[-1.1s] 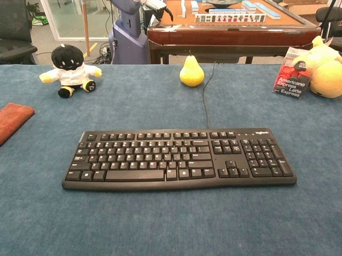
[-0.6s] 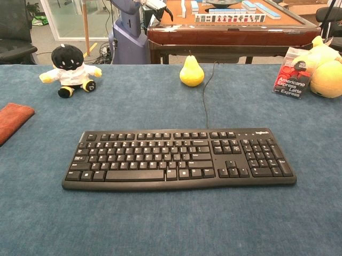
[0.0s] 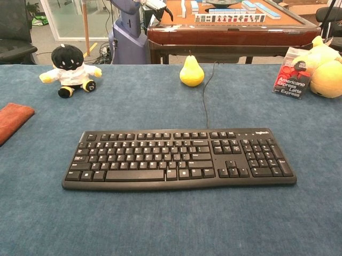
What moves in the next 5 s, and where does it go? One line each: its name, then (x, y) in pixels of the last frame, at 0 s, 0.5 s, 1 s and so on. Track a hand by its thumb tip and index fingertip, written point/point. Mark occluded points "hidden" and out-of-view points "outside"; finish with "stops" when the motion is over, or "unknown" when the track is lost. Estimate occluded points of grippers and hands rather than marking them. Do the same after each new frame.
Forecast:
left robot hand: outside (0, 144)/(37, 121) (7, 155)/(50, 134) (18, 165)/(58, 147) (33, 163)/(69, 147) (44, 163)/(76, 148) (46, 164)/(78, 150) (49, 166)/(79, 152) (47, 165)/(77, 152) (28, 152)/(62, 137) outside

